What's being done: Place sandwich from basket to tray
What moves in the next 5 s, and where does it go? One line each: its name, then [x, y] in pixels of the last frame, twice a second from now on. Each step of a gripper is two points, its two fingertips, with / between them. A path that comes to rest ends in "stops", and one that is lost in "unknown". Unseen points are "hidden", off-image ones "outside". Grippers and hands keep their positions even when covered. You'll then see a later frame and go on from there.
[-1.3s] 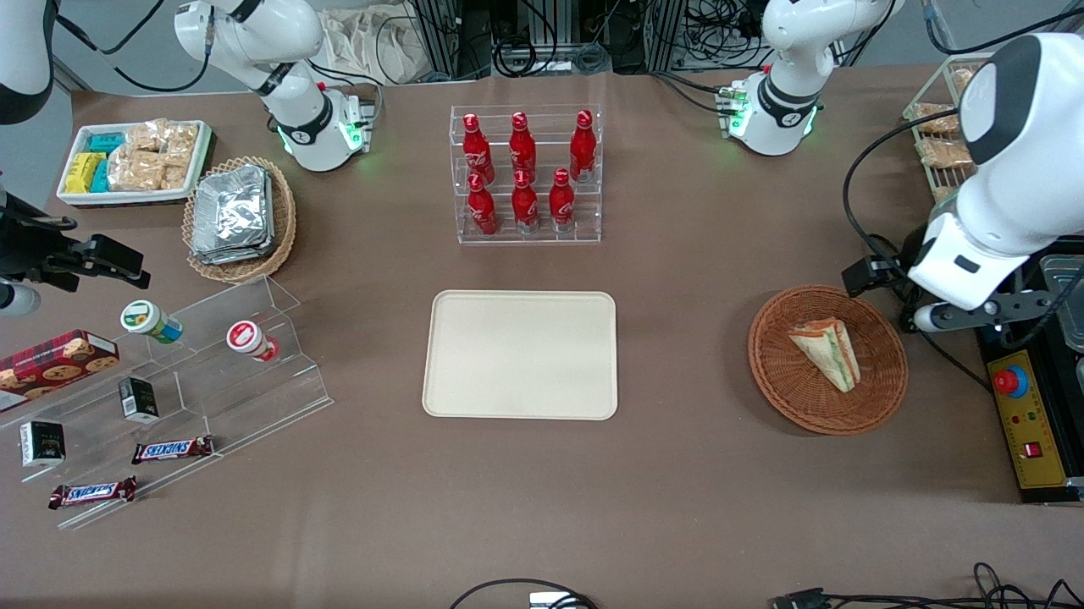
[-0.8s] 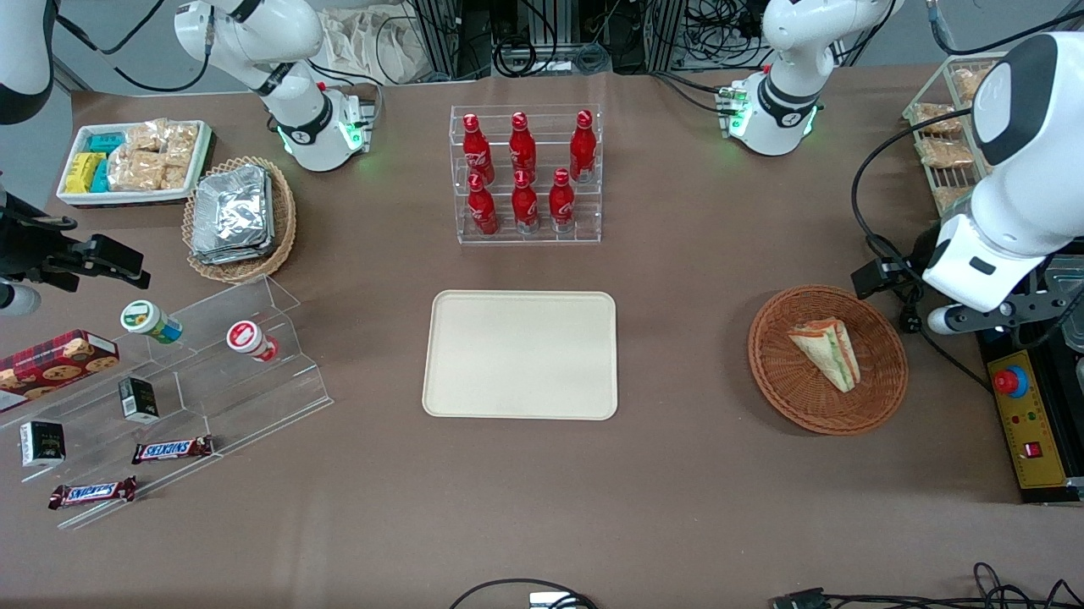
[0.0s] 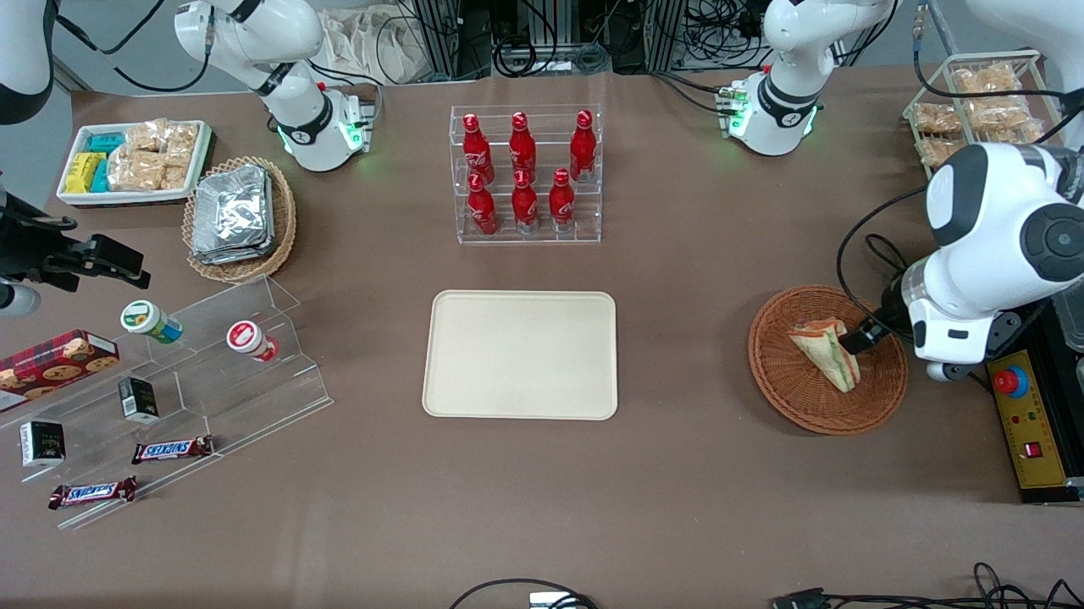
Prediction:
wrapped triangular sandwich: [827, 352] [827, 352] [827, 352] [827, 352] [827, 352] [827, 349] [845, 341] [793, 340] [686, 356] [609, 383] [593, 390]
gripper: [845, 341]/[885, 307] [832, 353]/[865, 321] [828, 360]/[859, 330] [836, 358]/[867, 329] [823, 357]/[853, 329] [818, 351]/[837, 336] [840, 338]/[854, 331] [818, 332]/[829, 329] [667, 337]/[678, 337] [608, 372]/[617, 373] [593, 377]/[602, 378]

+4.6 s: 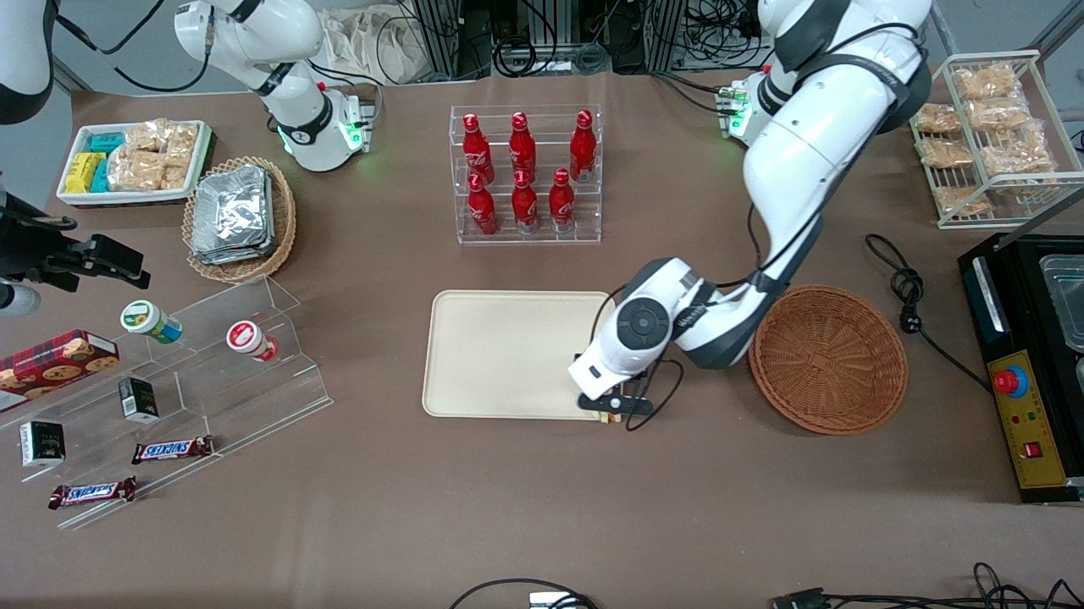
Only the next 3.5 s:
wrapped triangular sandwich: [600, 389] [592, 391] [586, 381] [583, 370] stops
gripper: [600, 375]/[609, 376] [592, 377]/[601, 378] [583, 367]/[592, 368] [573, 356]/[594, 356] [569, 346]/[617, 346] [605, 293]/[656, 292] [688, 269]/[744, 269] [821, 272]/[883, 262]

